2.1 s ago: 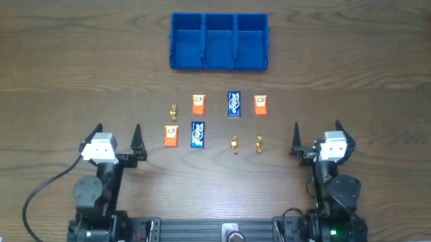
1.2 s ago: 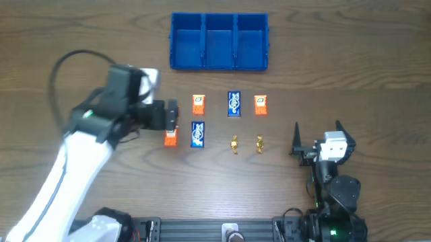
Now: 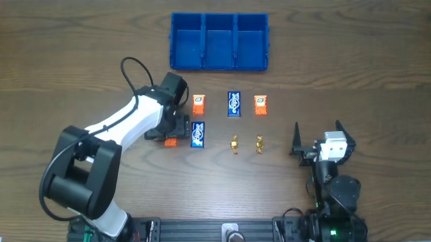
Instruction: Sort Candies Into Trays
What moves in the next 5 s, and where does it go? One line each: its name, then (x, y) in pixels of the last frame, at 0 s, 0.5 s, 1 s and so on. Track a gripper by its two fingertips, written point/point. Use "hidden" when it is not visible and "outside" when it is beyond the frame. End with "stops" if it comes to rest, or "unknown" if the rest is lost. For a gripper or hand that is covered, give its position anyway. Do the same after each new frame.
orange Tic Tac box: (171, 136) (171, 130) (177, 89) (183, 30) hidden hidden hidden (190, 52) stops
orange Tic Tac box: (199, 105) (199, 105) (199, 105) (199, 105) (199, 105) (199, 105) (199, 105) (200, 106) (201, 103) hidden (184, 55)
robot's left gripper: (164, 129)/(189, 129) (172, 129)/(181, 129) (178, 74)/(189, 74) (184, 20)/(195, 19) (181, 23)/(200, 22) (187, 47)/(217, 48) (191, 101)/(216, 102) (202, 102)/(211, 102) (200, 74)/(210, 74) (184, 23)/(194, 22) (179, 34)/(205, 33)

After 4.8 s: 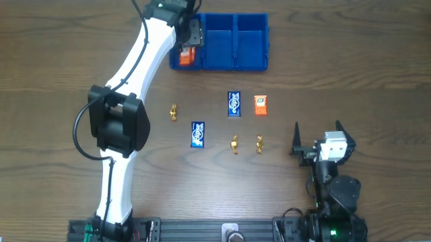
orange Tic Tac box: (261, 106) (261, 106) (261, 106) (245, 92) (219, 70) (192, 48) (184, 41) (188, 45) (192, 48) stops
robot's left gripper: (180, 34)/(201, 33) (222, 35)/(250, 38) (257, 94)/(282, 97) (264, 100)/(274, 101) (260, 89)/(271, 89) (188, 13)/(200, 11) (183, 30)/(194, 29) (178, 31)/(206, 29) (133, 8)/(174, 8) (91, 97)/(132, 101) (109, 119)/(143, 123)

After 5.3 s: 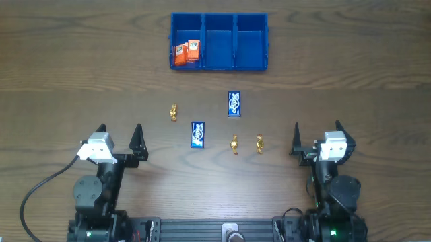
blue Eclipse gum pack: (197, 134) (197, 134) (197, 134) (197, 134) (197, 134) (197, 134) (198, 134) (198, 112) hidden hidden hidden
robot's right gripper: (298, 124)/(335, 121) (298, 124)/(335, 121) (300, 119)/(339, 117) (270, 86)/(305, 83) (187, 118)/(219, 111) (186, 139)/(216, 136) (194, 137)/(206, 136) (197, 128)/(204, 127) (214, 27)/(223, 28) (220, 34)/(229, 34) (216, 34)/(227, 35)

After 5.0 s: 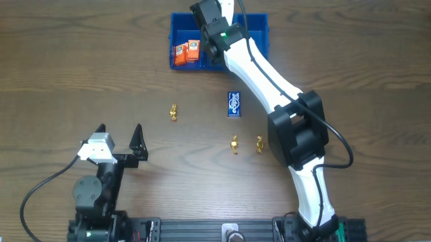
blue Eclipse gum pack: (234, 104) (234, 104) (234, 104) (234, 104) (234, 104) hidden hidden hidden hidden (212, 52) (212, 52)
robot's right gripper: (216, 34)/(227, 35) (204, 42)/(230, 42) (221, 106)/(246, 105) (227, 105)/(244, 106) (230, 107)/(239, 107) (213, 57)/(224, 57) (214, 35)/(224, 36) (209, 33)/(234, 35) (186, 49)/(217, 46) (163, 105)/(191, 101) (159, 111)/(184, 109)

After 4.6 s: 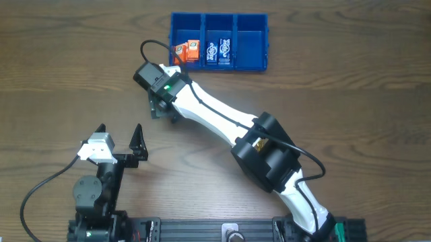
robot's right gripper: (162, 108)/(188, 104) (159, 111)/(183, 110) (167, 114)/(183, 113) (175, 115)/(181, 115) (223, 45)/(229, 46) (246, 37)/(257, 38) (241, 50)/(256, 50) (229, 131)/(245, 130) (229, 141)/(244, 141) (228, 145)/(241, 145) (230, 145)/(235, 145)

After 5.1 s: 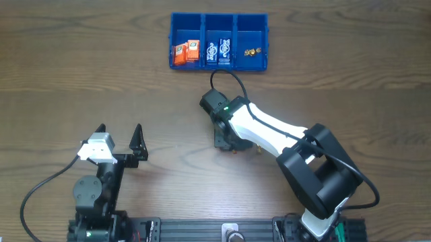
gold wrapped candy: (253, 52) (253, 52) (253, 52) hidden hidden (246, 58) stops
gold wrapped candy: (234, 145) hidden hidden hidden hidden (255, 52) stops
robot's right gripper: (230, 145)/(235, 145) (237, 74)/(243, 75) (248, 36)/(256, 37) (236, 45)/(268, 47) (247, 138)/(278, 138) (247, 142)/(274, 144) (251, 143)/(269, 144) (256, 143)/(263, 144) (249, 130)/(253, 130) (248, 32)/(253, 32) (248, 30)/(264, 31)

